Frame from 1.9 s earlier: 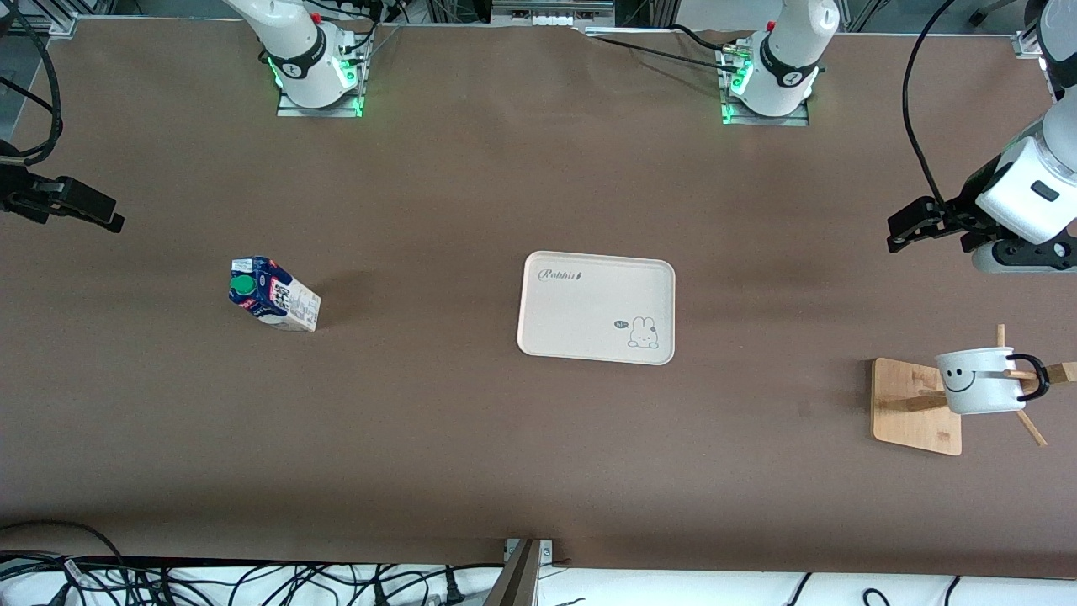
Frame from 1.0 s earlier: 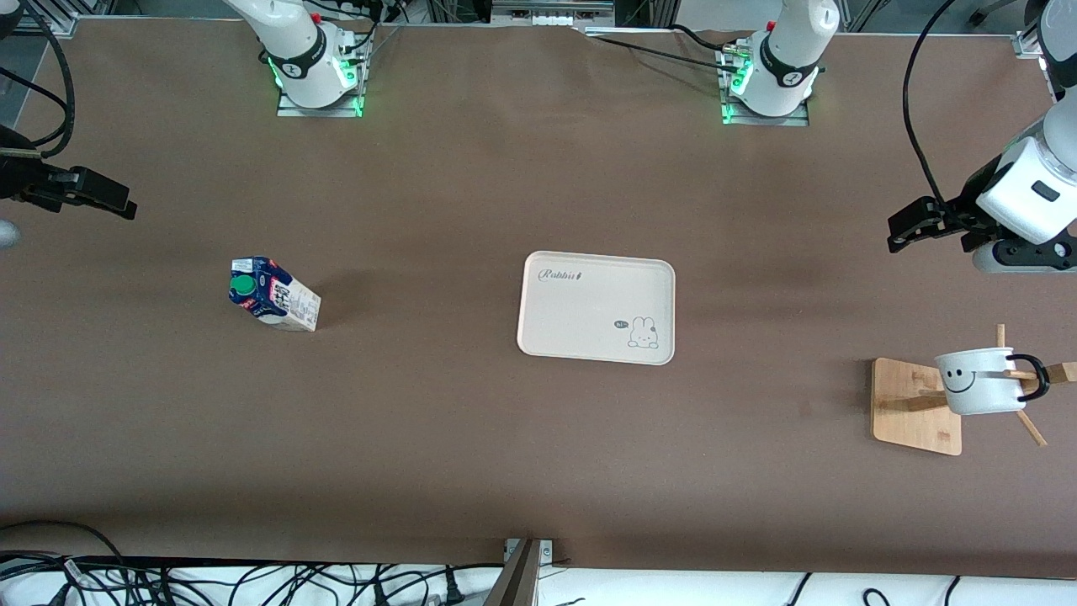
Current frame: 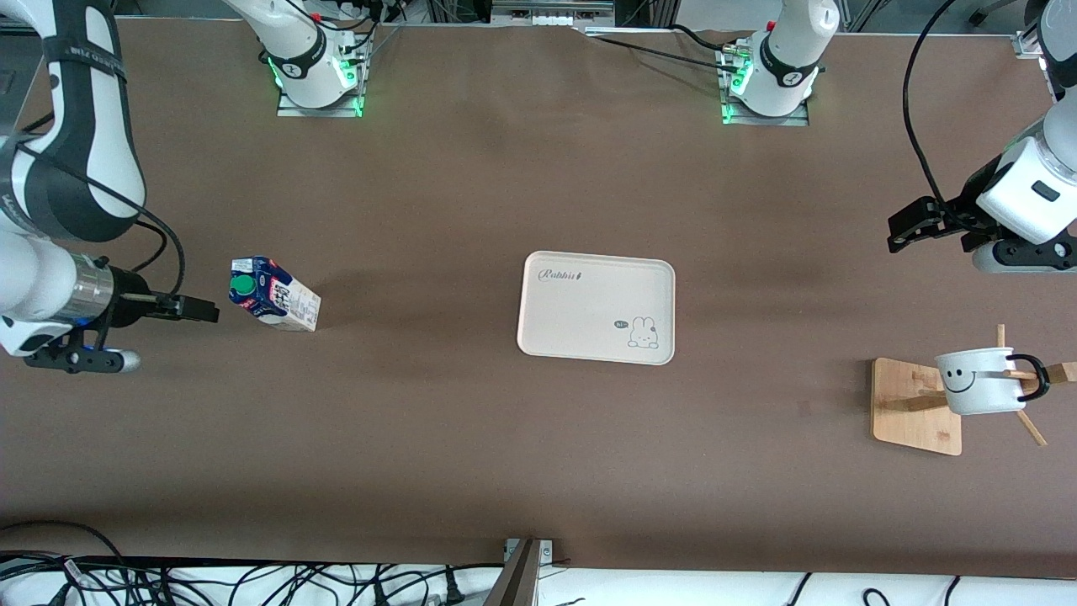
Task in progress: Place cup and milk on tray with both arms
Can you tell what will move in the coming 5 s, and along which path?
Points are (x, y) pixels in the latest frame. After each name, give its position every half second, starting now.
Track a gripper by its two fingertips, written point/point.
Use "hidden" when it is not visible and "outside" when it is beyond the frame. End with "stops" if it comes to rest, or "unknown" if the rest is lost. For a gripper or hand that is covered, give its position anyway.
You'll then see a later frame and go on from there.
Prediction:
robot's right gripper: (159, 310)/(213, 315) (190, 319)/(239, 324) (201, 321)/(248, 326) (216, 319)/(264, 323) (226, 314)/(273, 317) (229, 306)/(276, 309) (229, 299)/(275, 302) (230, 289)/(276, 293) (224, 284)/(270, 288) stops

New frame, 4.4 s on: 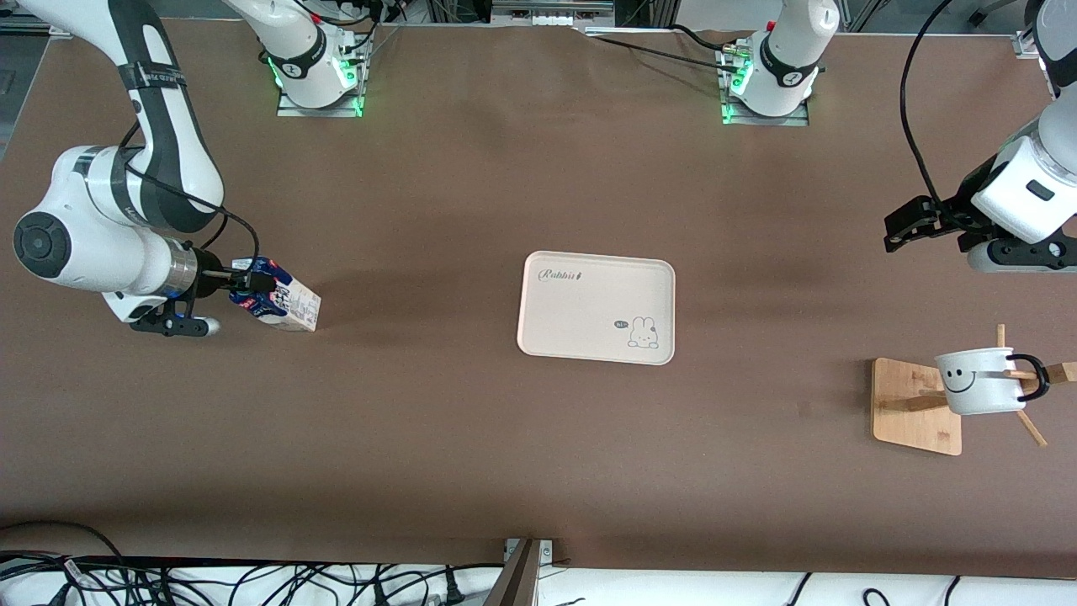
blue and white milk carton: (276, 295) (273, 293) (270, 292) (267, 291) (275, 287) (365, 274) (451, 263) (504, 277) (546, 261) (560, 266) (549, 284)
robot's left gripper: (890, 245)/(957, 245) (890, 245)/(957, 245) (890, 245)/(957, 245) (889, 245)/(956, 245) (888, 245)/(955, 245) (888, 245)/(955, 245) (888, 245)/(956, 245) (889, 245)/(956, 245) (888, 245)/(955, 245) (894, 255)/(959, 254) (889, 267)/(953, 265)
robot's right gripper: (225, 282)/(270, 286) (227, 279)/(272, 283) (244, 280)/(265, 282) (249, 280)/(263, 282) (245, 267)/(260, 269) (342, 250)/(359, 249) (436, 234)/(453, 230) (492, 254)/(509, 253) (536, 233)/(553, 235) (551, 241)/(567, 242) (541, 262)/(557, 262)

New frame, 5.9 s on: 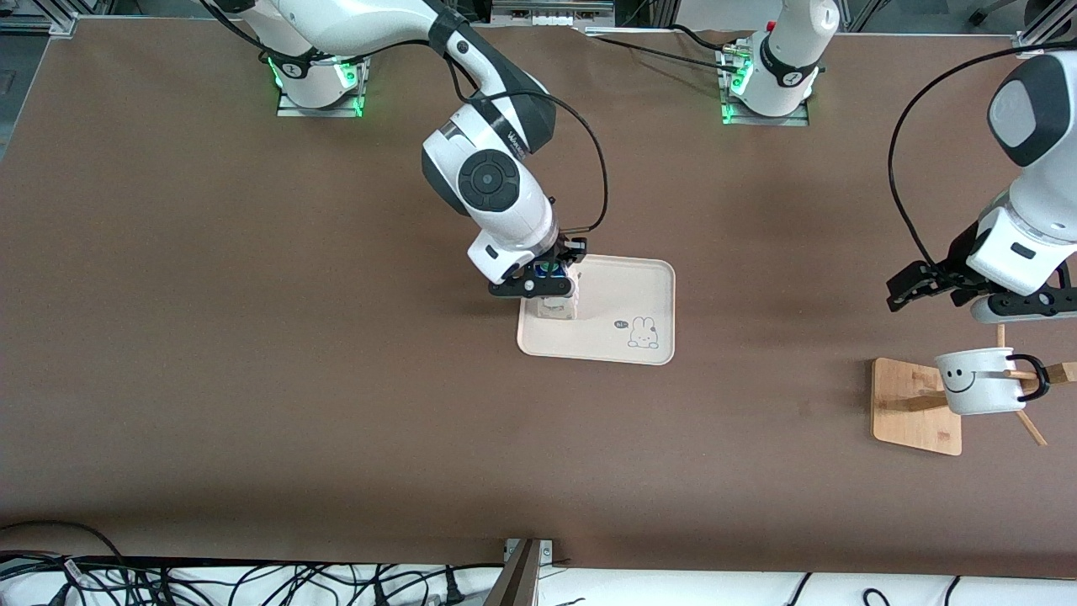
robot's left gripper: (894, 305)/(952, 300) (898, 333)/(953, 327) (903, 333)/(957, 325) (926, 348)/(984, 341) (925, 366)/(983, 360) (919, 372)/(978, 366) (912, 371)/(969, 366) (923, 372)/(973, 367) (937, 374)/(969, 370) (951, 373)/(967, 371) (953, 373)/(958, 372)
robot's right gripper: (547, 263)/(562, 263) (549, 262)/(565, 261) (551, 260)/(567, 260) (549, 265)/(570, 264) (541, 260)/(590, 260) (512, 229)/(567, 232) (317, 210)/(379, 232) (124, 255)/(191, 278) (111, 263)/(173, 286) (57, 273)/(116, 282) (66, 278)/(127, 281)

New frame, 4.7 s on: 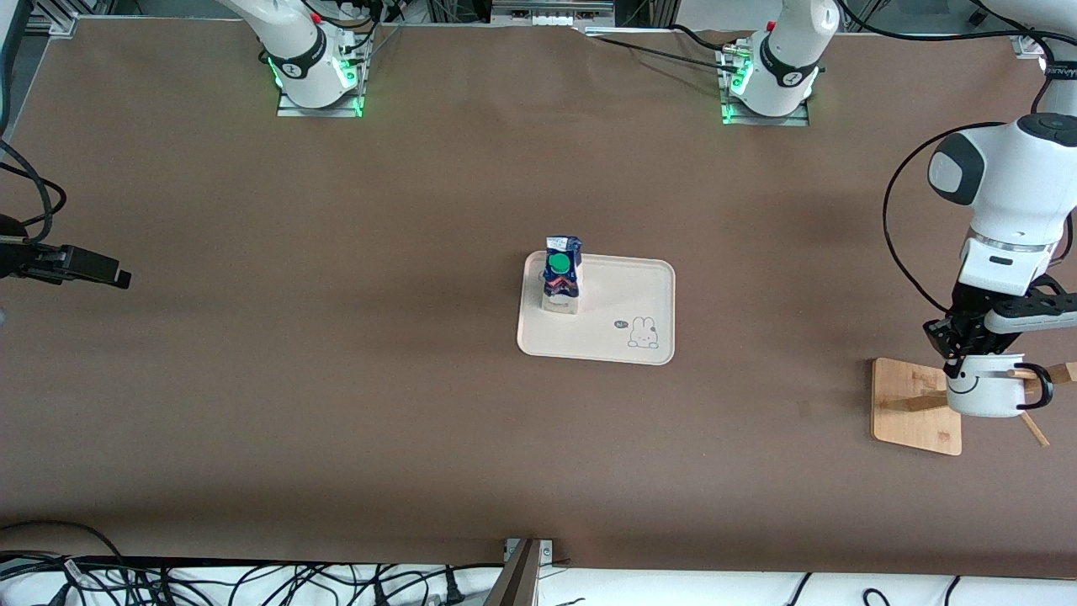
white smiley mug: (989, 385) (961, 388) (932, 391) (894, 389) (806, 363) (729, 336) (691, 308) (652, 299) stops
robot's left gripper: (951, 373)/(962, 372) (953, 373)/(958, 372) (929, 375)/(935, 375) (847, 373)/(852, 373) (768, 329)/(772, 330) (709, 307)/(713, 308) (663, 285)/(666, 287) (641, 276)/(644, 278) (637, 275)/(641, 277) (632, 275)/(645, 280) (622, 278)/(663, 293)
robot's right gripper: (64, 277)/(125, 281) (65, 278)/(126, 281) (34, 273)/(107, 274) (45, 268)/(111, 268) (47, 263)/(112, 265) (39, 259)/(103, 265) (42, 260)/(105, 264) (40, 261)/(105, 263) (42, 256)/(108, 255) stops

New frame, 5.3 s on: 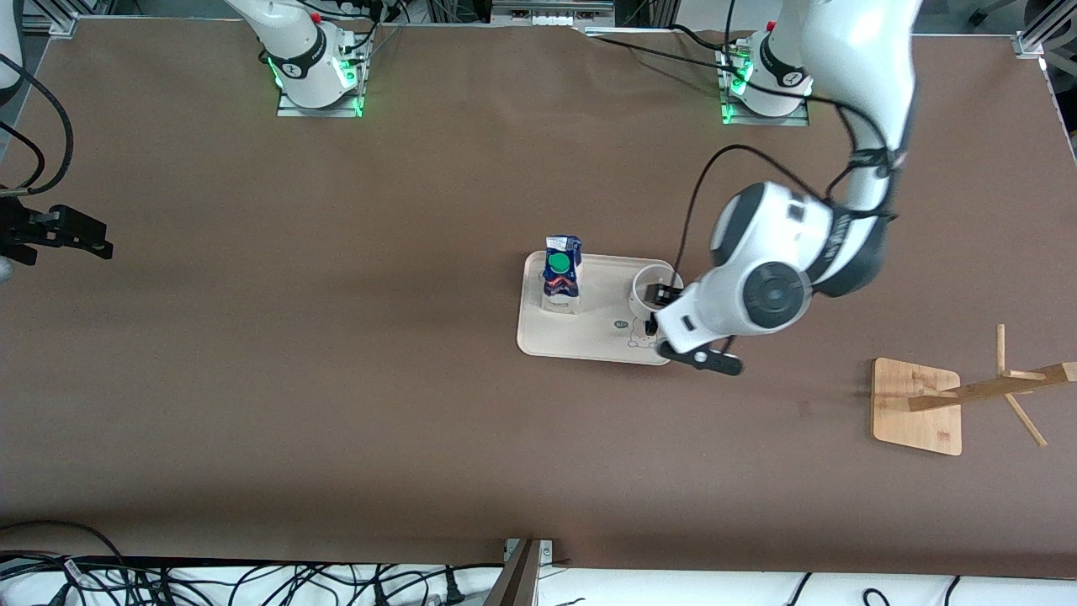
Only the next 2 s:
robot's left gripper: (664, 298)/(713, 310) (787, 291)/(843, 297) (887, 246)/(952, 246) (897, 243)/(961, 241) unknown

